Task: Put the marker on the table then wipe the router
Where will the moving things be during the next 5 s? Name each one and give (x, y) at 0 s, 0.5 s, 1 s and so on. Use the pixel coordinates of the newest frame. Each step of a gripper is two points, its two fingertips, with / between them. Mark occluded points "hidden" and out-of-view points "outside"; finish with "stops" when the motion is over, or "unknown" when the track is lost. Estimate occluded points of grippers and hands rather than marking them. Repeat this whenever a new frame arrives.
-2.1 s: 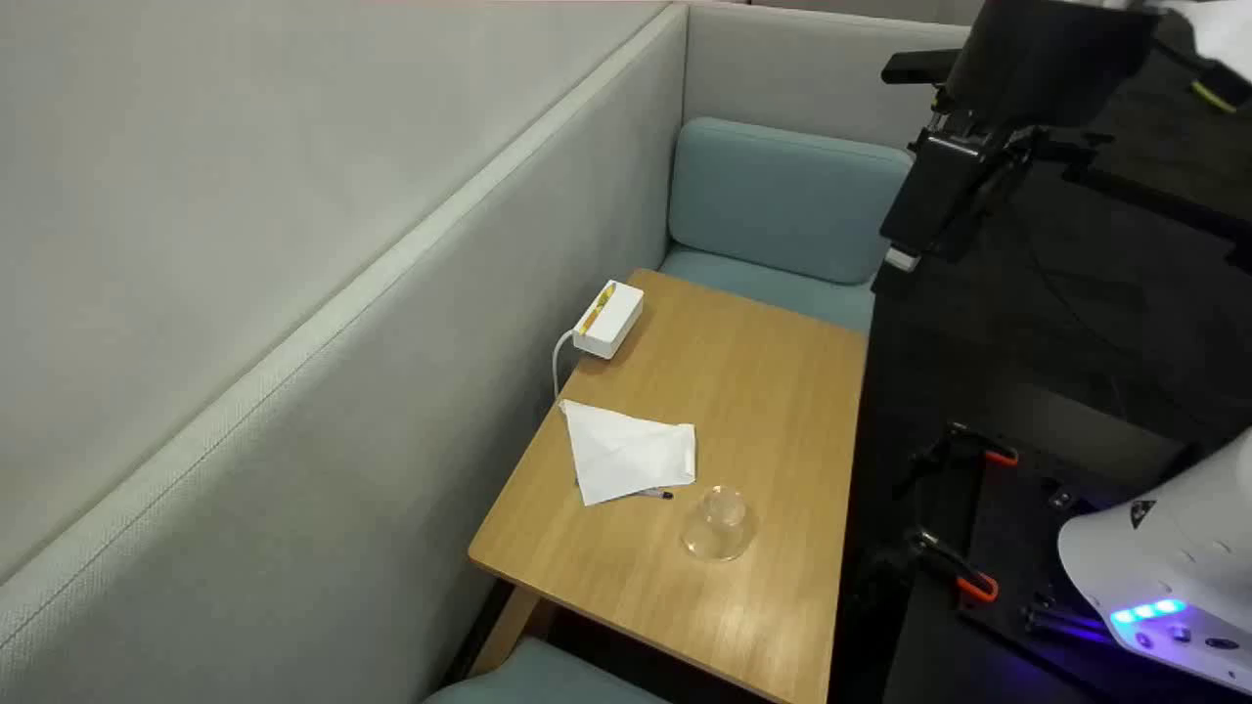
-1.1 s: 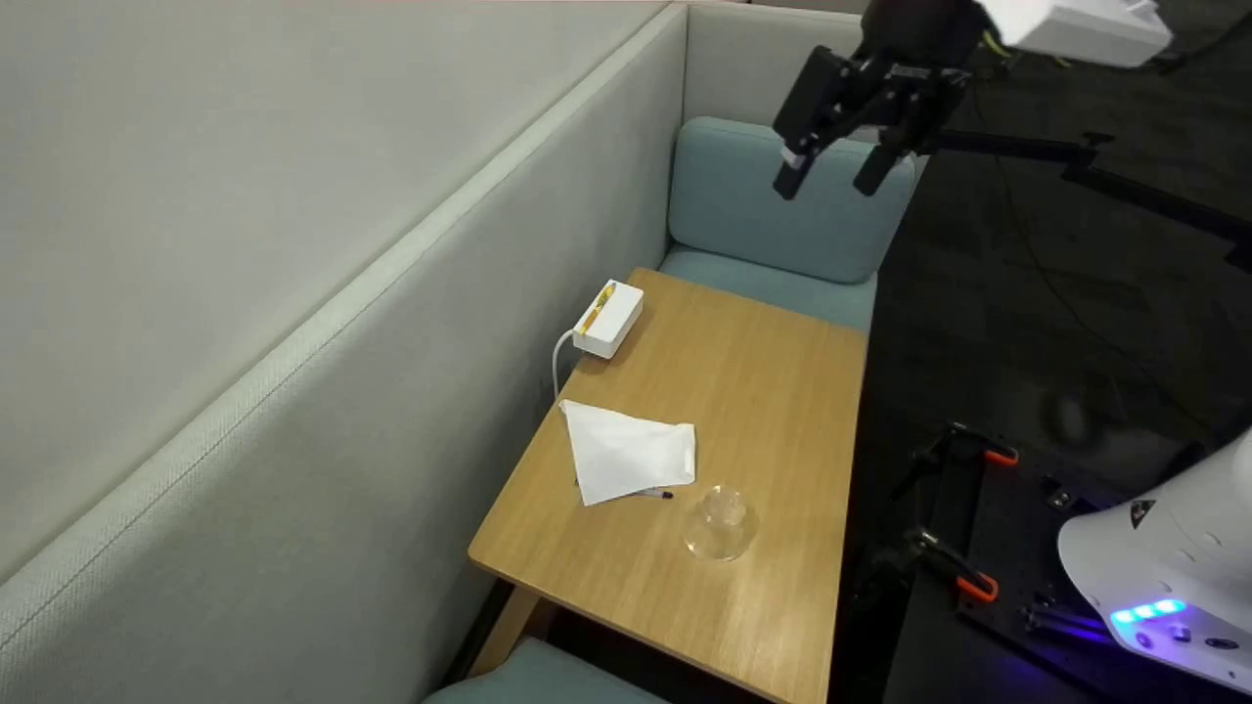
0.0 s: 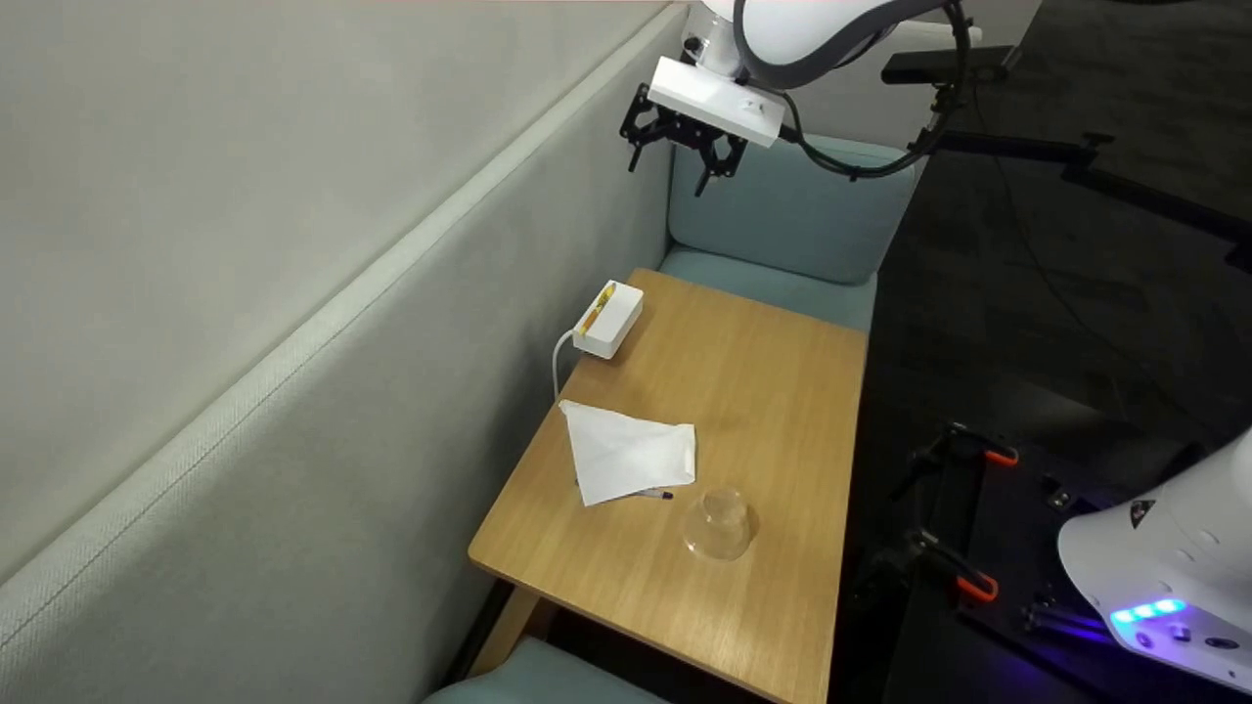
yellow marker: (597, 307) (597, 307) (597, 307) (597, 307) (597, 307) (597, 307) (605, 310) (618, 305) (632, 296) (696, 310) (750, 362)
gripper: (693, 189)/(633, 166) (679, 218)/(621, 196) (640, 269)/(589, 246) (628, 294)/(580, 273) (625, 306)/(578, 286) (626, 314)/(579, 296) (624, 318)/(596, 309) (606, 311)/(600, 309) (627, 299)/(621, 297) (702, 306)/(695, 305) (754, 360)/(748, 359)

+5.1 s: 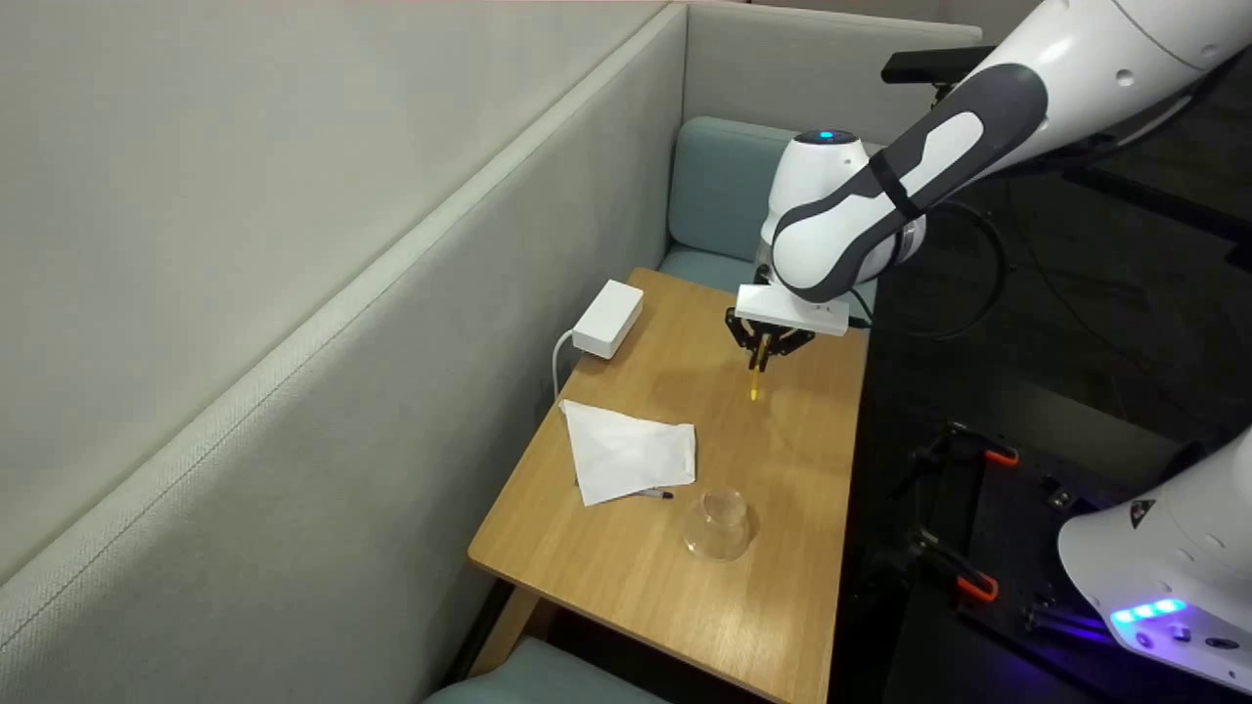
yellow marker: (757, 370) (756, 386) (755, 402) stops
white paper napkin: (628, 452) (628, 452) (628, 452) (628, 452) (628, 452) (628, 452) (628, 452) (628, 452) (626, 453) (620, 454) (611, 409)
gripper: (759, 365)/(752, 364) (761, 383)/(754, 382) (770, 396)/(748, 390) (765, 384)/(715, 371) (721, 376)/(667, 366) (697, 391)/(643, 392) (696, 394)/(642, 397) (682, 430)/(629, 437) (672, 451)/(639, 459) (654, 455)/(651, 455) (635, 404)/(635, 404)

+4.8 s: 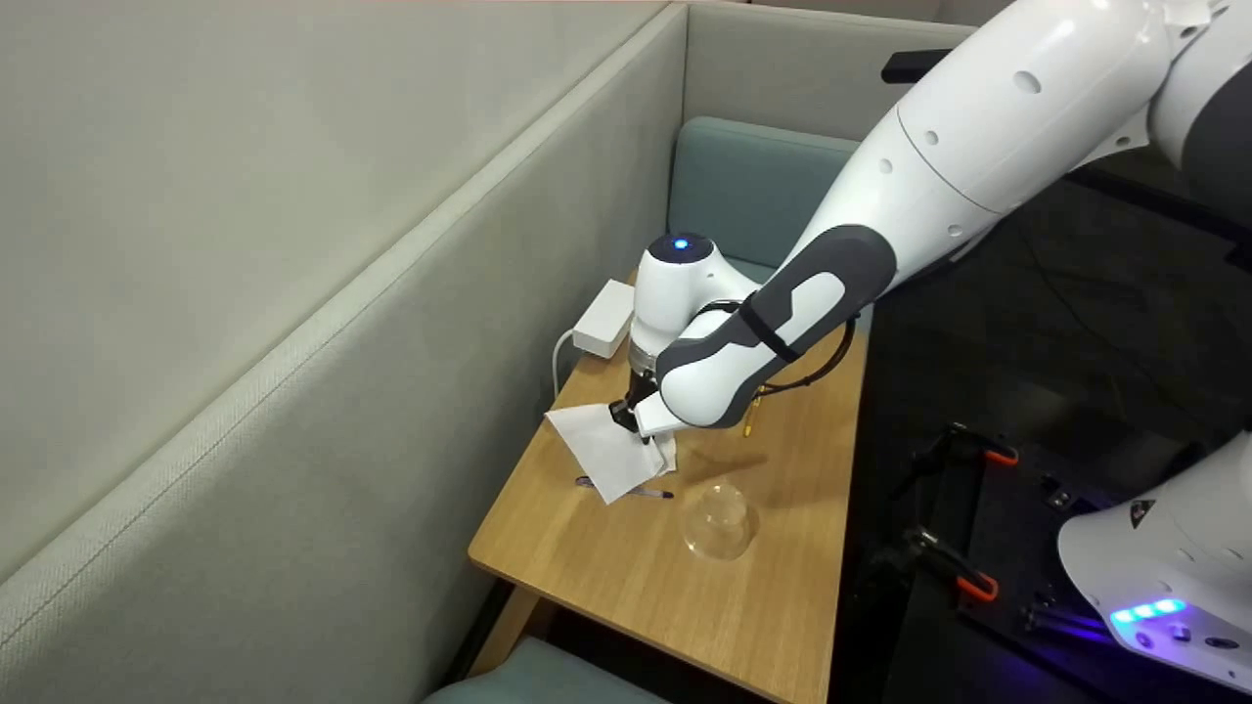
white paper napkin: (616, 448) (605, 357) (608, 342) (607, 326) (604, 317) (604, 313) (624, 296) (623, 298) (601, 330) (626, 372) (675, 414)
gripper: (646, 438)/(646, 438) (628, 349)/(628, 349) (632, 335)/(631, 335) (635, 305)/(635, 305) (621, 309)/(620, 309) (622, 321)/(621, 321) (647, 303)/(647, 303) (651, 299)/(650, 299) (615, 333)/(615, 333) (644, 353)/(643, 353) (705, 393)/(704, 393)

